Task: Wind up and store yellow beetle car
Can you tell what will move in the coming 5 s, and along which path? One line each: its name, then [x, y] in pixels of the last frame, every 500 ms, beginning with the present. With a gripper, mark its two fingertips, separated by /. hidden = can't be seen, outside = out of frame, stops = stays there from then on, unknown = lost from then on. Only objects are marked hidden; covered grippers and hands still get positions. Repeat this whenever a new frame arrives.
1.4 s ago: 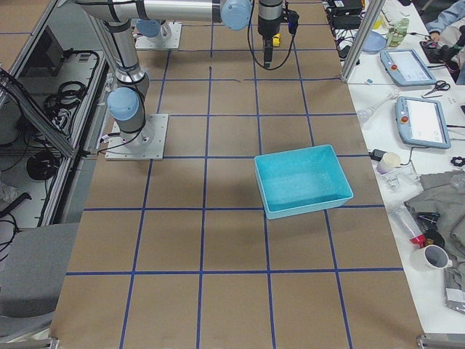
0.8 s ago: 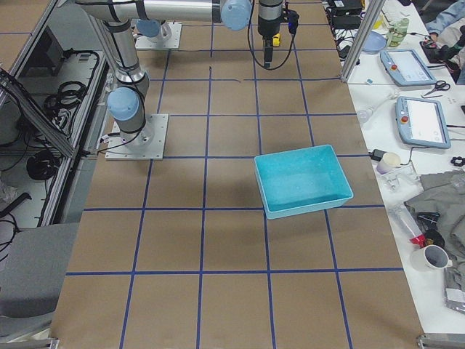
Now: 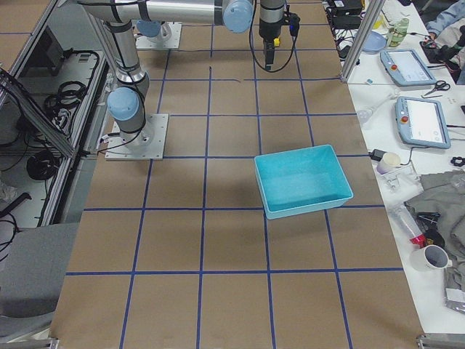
robot's left gripper: outside outside outside outside outside/[268, 1] [266, 4]/[279, 10] [267, 17]/[282, 20] [269, 31]/[284, 33] [267, 37]/[281, 40] [267, 37]/[281, 39] [271, 39]/[278, 40]

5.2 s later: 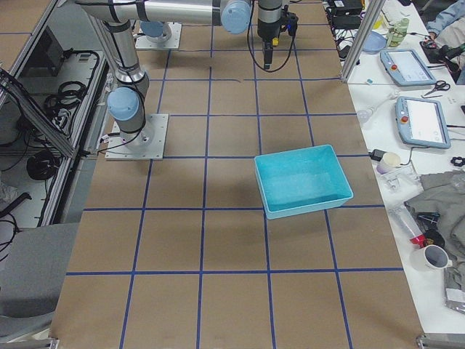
yellow beetle toy car: [275, 39] [276, 42] [277, 45] [278, 48] [277, 47] [277, 47] hidden hidden hidden hidden [266, 78]
robot's left gripper: [272, 38]/[279, 39] [278, 38]/[284, 38] [279, 45]/[285, 45] [276, 48]/[283, 48] [275, 48]/[281, 49] [275, 45]/[281, 45] [273, 39]/[279, 39] [272, 32]/[277, 32] [269, 27]/[274, 28] [268, 21]/[279, 22] [270, 13]/[285, 14]

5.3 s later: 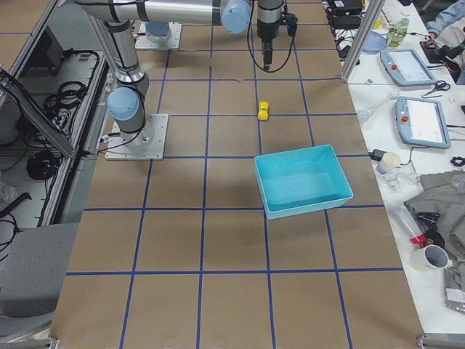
yellow beetle toy car: [263, 111] [260, 130] [257, 149] [256, 159] [256, 159] [256, 159] [256, 159] [256, 159] [256, 159] [263, 155] [273, 151]
robot's left gripper: [269, 5]/[283, 8] outside outside outside outside outside outside outside outside stops
robot's right gripper: [265, 55]/[266, 70] [265, 56]/[266, 70] [265, 59]/[267, 73] [266, 79]/[279, 91] [251, 104]/[269, 114] [246, 135]/[266, 142] [250, 147]/[269, 151] [249, 150]/[268, 154] [250, 154]/[265, 156] [254, 155]/[263, 157] [255, 140]/[264, 142]

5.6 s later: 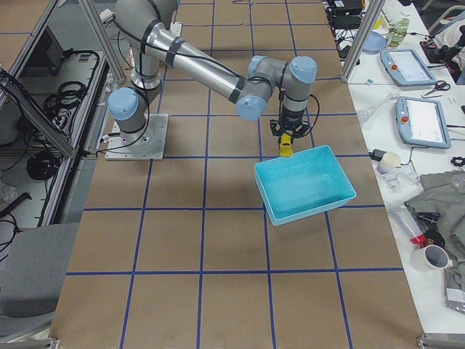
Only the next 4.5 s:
yellow beetle toy car: [286, 145] [291, 162] [297, 179] [294, 186] [291, 188] stops
robot's right gripper: [278, 142]/[289, 143] [294, 166]/[304, 165] [291, 179]/[301, 177] [289, 184]/[299, 182] [286, 180]/[307, 177] [283, 140]/[306, 144] [280, 91]/[300, 100] [270, 50]/[282, 62] [268, 36]/[271, 50] [268, 38]/[270, 52]

